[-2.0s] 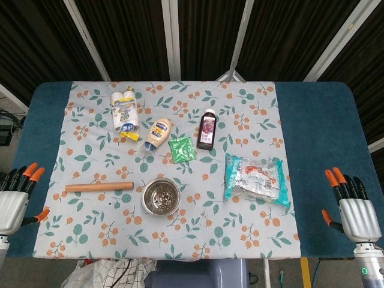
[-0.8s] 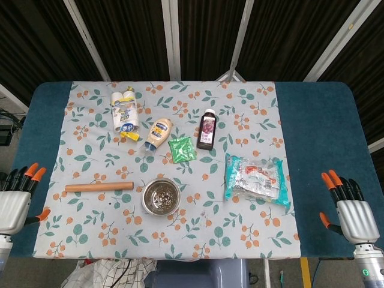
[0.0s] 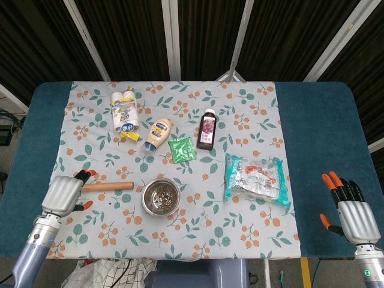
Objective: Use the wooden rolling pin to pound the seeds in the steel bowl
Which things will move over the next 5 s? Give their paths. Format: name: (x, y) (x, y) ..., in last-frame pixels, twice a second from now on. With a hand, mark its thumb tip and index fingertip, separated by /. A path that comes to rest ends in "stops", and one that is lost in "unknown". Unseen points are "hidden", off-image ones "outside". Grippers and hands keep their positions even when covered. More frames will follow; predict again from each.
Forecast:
wooden rolling pin: (100, 187) (100, 187) (100, 187) (100, 187) (100, 187) (98, 198) (93, 193) (104, 180) (131, 177) (154, 184) (169, 189)
left robot hand: (91, 202)/(95, 173) (113, 199)/(116, 176) (122, 196)/(125, 175) (123, 195)/(126, 176) (128, 194)/(129, 176) (128, 192)/(129, 178) (123, 186)/(124, 173) (127, 171)/(124, 159) (142, 171)/(140, 158) (164, 180)/(164, 167) (180, 187)/(181, 175)

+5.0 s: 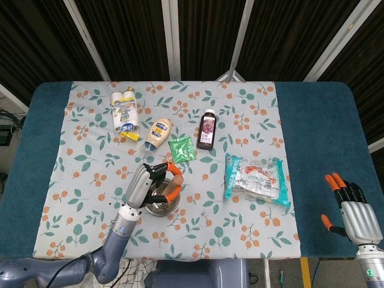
wooden rolling pin: (169, 189) (169, 191) (169, 192) (169, 192) (167, 192) (166, 191) (167, 192) (164, 192) (164, 189) (148, 181) (112, 169)
left robot hand: (180, 187)/(181, 175) (180, 189)/(181, 177) (179, 190)/(179, 178) (179, 189)/(180, 177) (176, 190)/(177, 177) (175, 190)/(175, 178) (176, 190)/(178, 178) (172, 190)/(173, 178) (173, 187)/(173, 175) (162, 180)/(162, 168) (132, 172)/(133, 161)

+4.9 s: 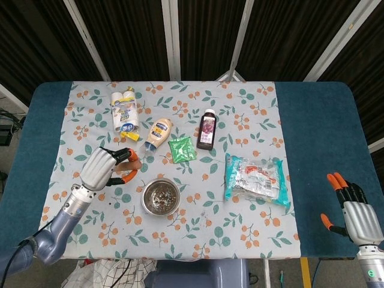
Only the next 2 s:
wooden rolling pin: (116, 168) (96, 175) (90, 184) stops
left robot hand: (136, 170)/(136, 158) (120, 180)/(123, 169) (116, 190)/(119, 178) (111, 193)/(116, 174) (88, 207)/(89, 170)

